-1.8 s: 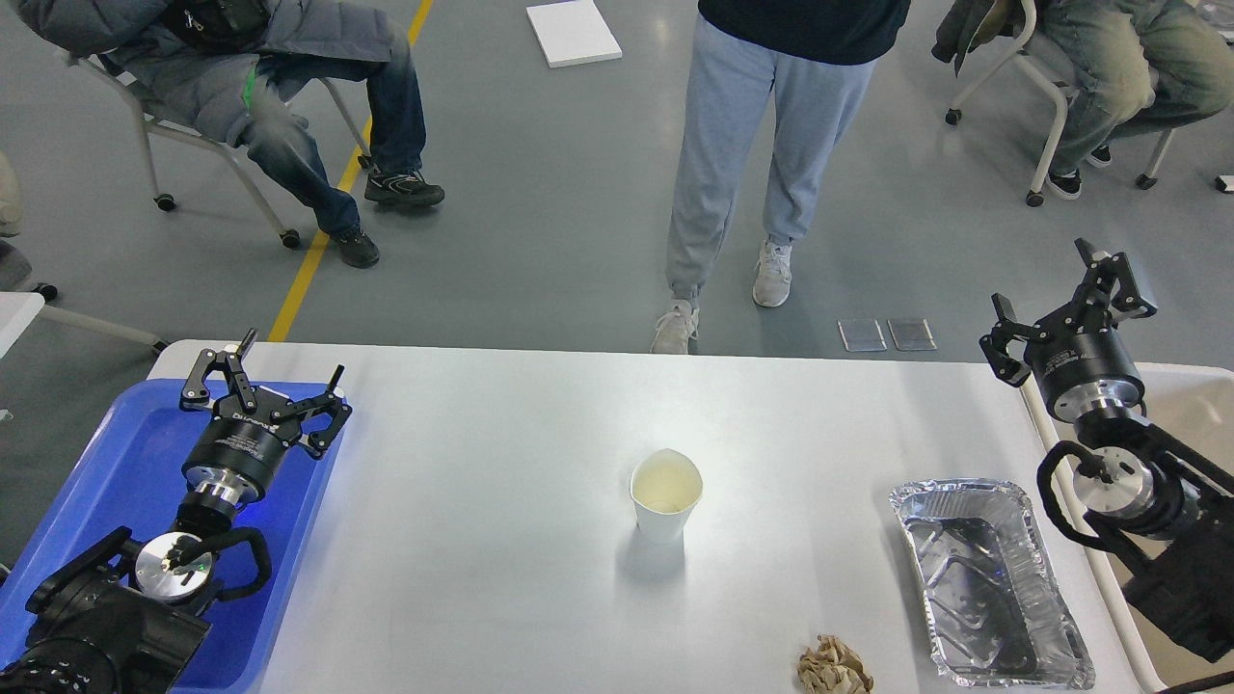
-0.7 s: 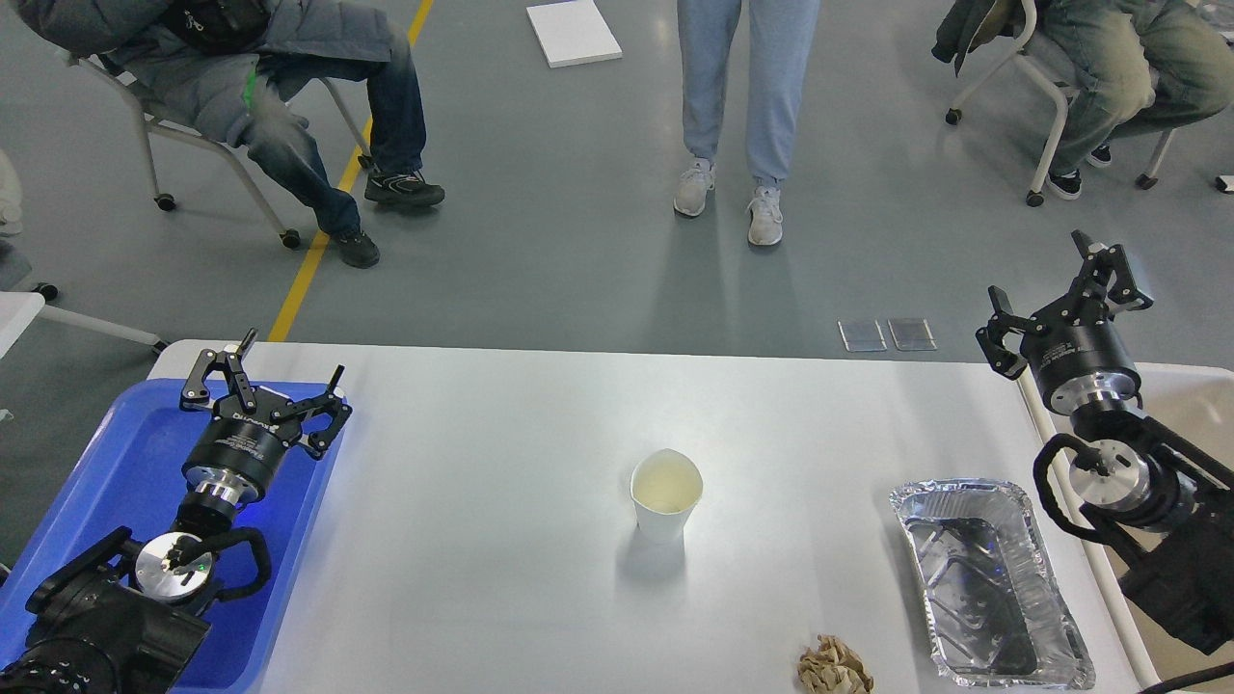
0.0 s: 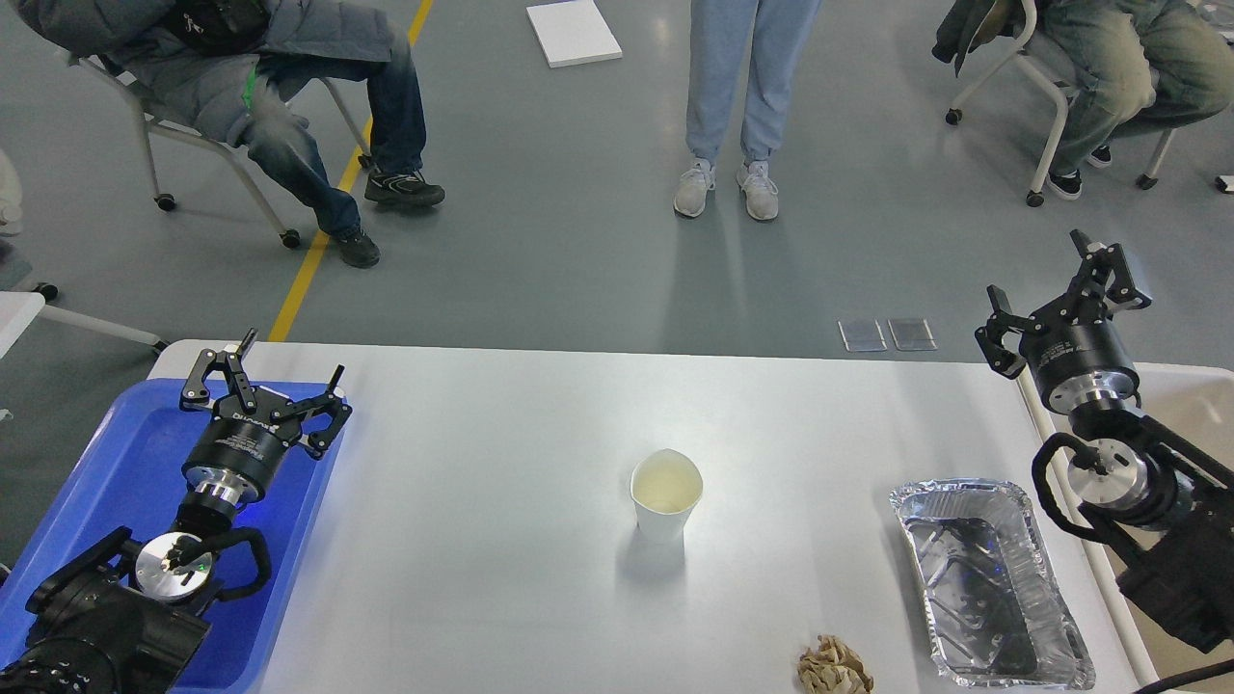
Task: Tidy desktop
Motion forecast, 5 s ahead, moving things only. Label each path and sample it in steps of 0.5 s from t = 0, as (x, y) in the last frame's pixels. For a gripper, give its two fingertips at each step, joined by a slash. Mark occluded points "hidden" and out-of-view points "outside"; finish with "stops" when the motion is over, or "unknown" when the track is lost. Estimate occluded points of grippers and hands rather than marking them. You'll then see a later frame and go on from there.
robot's right gripper: (1092, 234)/(1014, 282) (1089, 231)/(1012, 280) (1111, 214)/(1034, 267) (1124, 169)/(1077, 243) (1107, 131)/(1103, 208) (1048, 201)/(1104, 242) (1001, 282)/(1077, 284) (980, 312)/(1058, 299) (1015, 342)/(1101, 340) (1076, 364)/(1176, 370) (984, 360)/(1075, 365)

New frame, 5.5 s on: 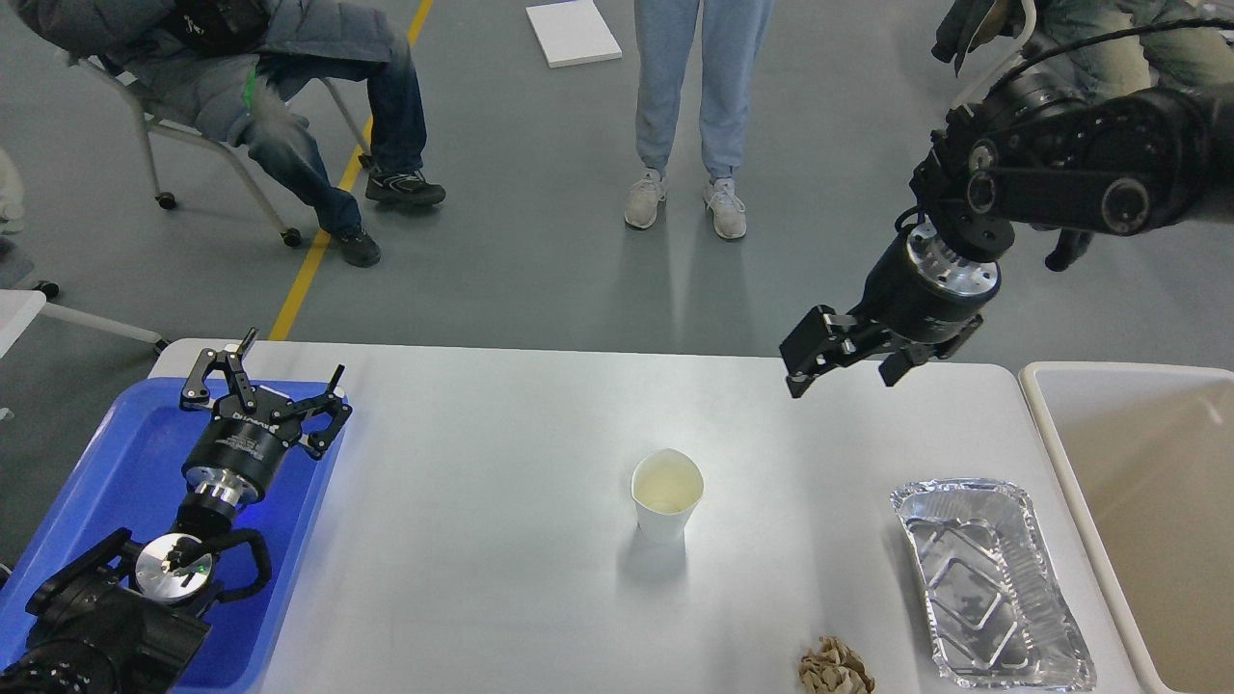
white paper cup: (665, 495) (665, 495) (665, 495) (665, 495) (665, 495) (665, 495) (668, 496) (678, 496) (687, 497) (667, 470) (655, 395)
robot's right gripper: (785, 374)/(868, 367) (693, 398)/(769, 388) (682, 413)/(754, 411) (683, 434)/(752, 439) (665, 454)/(732, 464) (672, 475)/(737, 483) (686, 483)/(737, 485) (708, 487)/(708, 487) (708, 487)/(708, 487) (685, 456)/(685, 456) (650, 392)/(650, 392)

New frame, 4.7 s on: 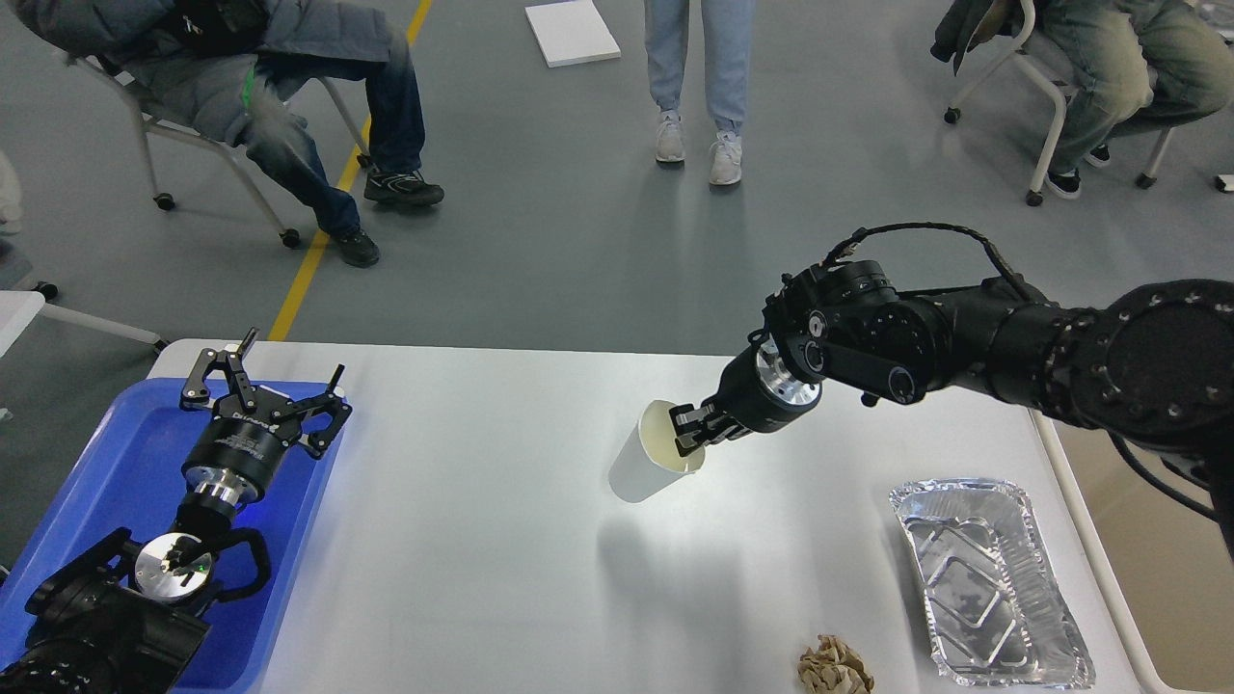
white paper cup: (654, 453) (655, 359) (683, 256) (778, 206) (1068, 172) hidden hidden hidden (1219, 536) hidden hidden
robot's right gripper: (665, 435)/(665, 435) (664, 347)/(664, 347) (692, 227)/(692, 227) (799, 180)/(799, 180) (1125, 162)/(1125, 162) outside outside outside outside (1224, 484)/outside outside

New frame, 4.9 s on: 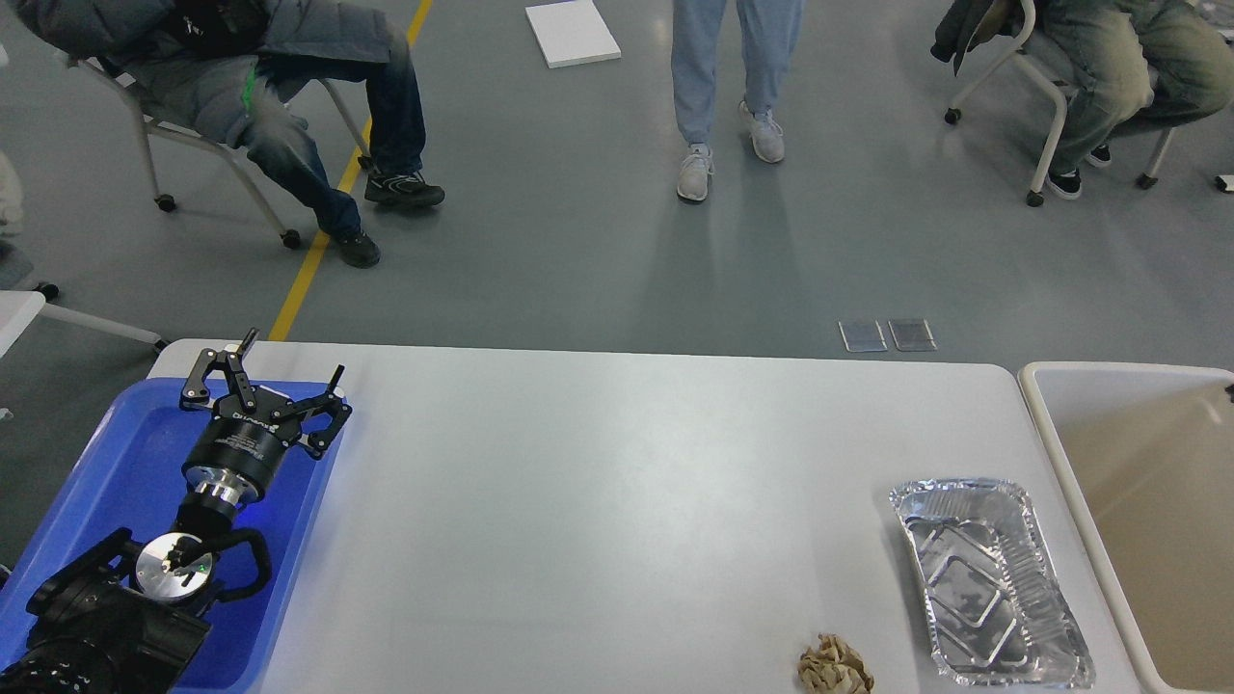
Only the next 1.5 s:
robot's right gripper: outside outside outside (1125, 180)/(1214, 214)

